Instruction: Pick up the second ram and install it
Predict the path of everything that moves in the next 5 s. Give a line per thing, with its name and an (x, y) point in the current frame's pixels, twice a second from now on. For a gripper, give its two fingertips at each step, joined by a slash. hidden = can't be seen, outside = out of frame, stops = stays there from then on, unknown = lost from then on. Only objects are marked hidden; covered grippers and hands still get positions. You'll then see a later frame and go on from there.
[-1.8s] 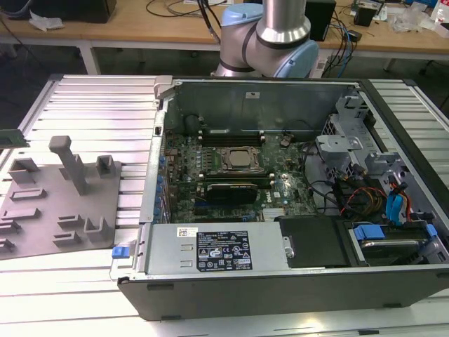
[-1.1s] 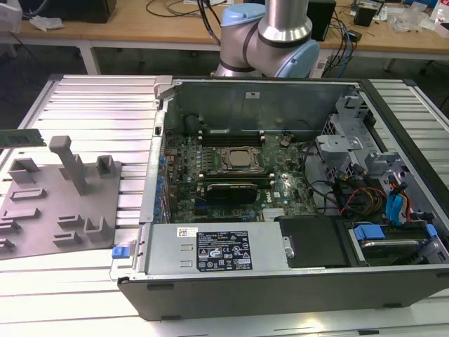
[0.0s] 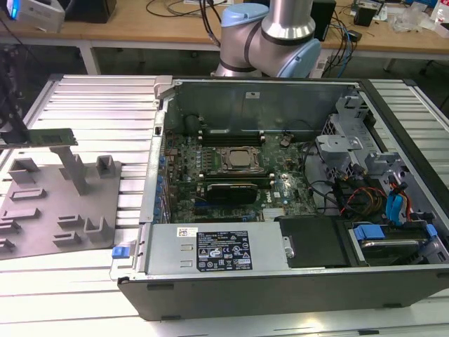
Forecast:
green RAM stick: (31, 138) (37, 135) (54, 134) (79, 135) (93, 135) (108, 135) (124, 134) (147, 132) (171, 130) (195, 128) (211, 129)
black robot gripper: (18, 141)/(21, 137) (29, 138)/(32, 133) (50, 137)/(53, 133) (78, 138)/(80, 133) (93, 138)/(95, 134) (107, 138)/(110, 134) (124, 138)/(126, 134) (148, 136)/(149, 131) (171, 133)/(172, 129) (195, 131)/(195, 127) (213, 131)/(213, 127)

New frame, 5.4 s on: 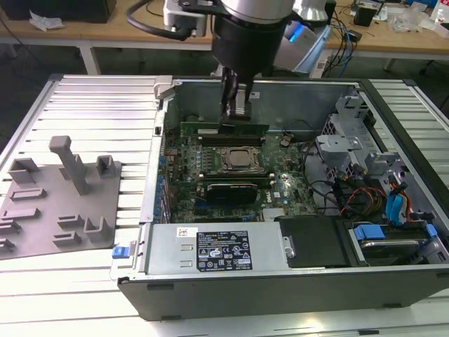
green RAM stick: (224, 130) (251, 134) (267, 136) (268, 136) (268, 136) (270, 137) (276, 137) (268, 140) (250, 144) (245, 147) (241, 147)
black robot gripper: (226, 133)/(226, 128) (252, 137)/(252, 132) (267, 139)/(267, 135) (268, 139)/(268, 135) (268, 139)/(268, 135) (270, 139)/(270, 135) (275, 140)/(275, 136) (267, 143)/(267, 138) (251, 147)/(251, 142) (246, 150)/(246, 145) (242, 149)/(242, 145)

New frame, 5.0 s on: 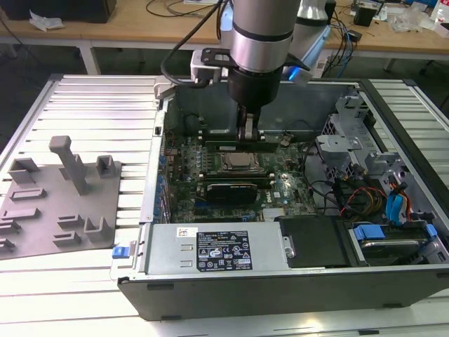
green RAM stick: (241, 147) (240, 149) (240, 155) (240, 160) (239, 163) (239, 166) (238, 169) stops
black robot gripper: (242, 149)/(242, 145) (241, 151)/(241, 147) (240, 157)/(240, 153) (240, 162)/(240, 158) (239, 165)/(239, 161) (239, 168)/(239, 164) (238, 172)/(238, 167) stops

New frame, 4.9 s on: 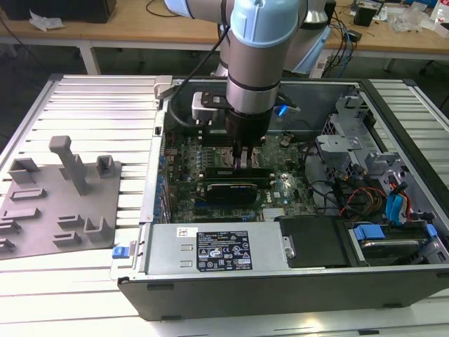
black robot gripper: (239, 174)/(239, 170) (239, 175)/(239, 171) (239, 176)/(239, 172) (239, 174)/(239, 166) (240, 167)/(240, 161) (240, 158)/(240, 153) (241, 155)/(241, 151) (245, 156)/(245, 152) (257, 159)/(257, 155) (263, 164)/(263, 161) (263, 168)/(263, 165)

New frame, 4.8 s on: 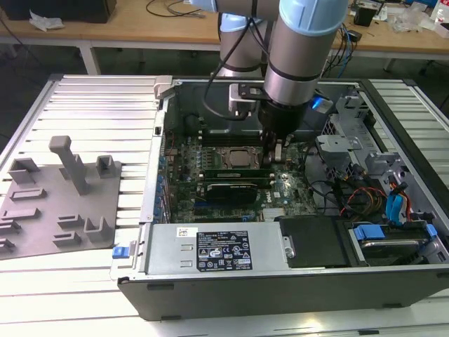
black robot gripper: (266, 168)/(266, 164) (258, 169)/(258, 165) (251, 170)/(251, 167) (243, 171)/(243, 168) (237, 172)/(237, 168) (234, 171)/(234, 167) (231, 170)/(231, 166) (233, 169)/(233, 165) (240, 168)/(240, 165) (243, 156)/(243, 152) (246, 148)/(246, 145)

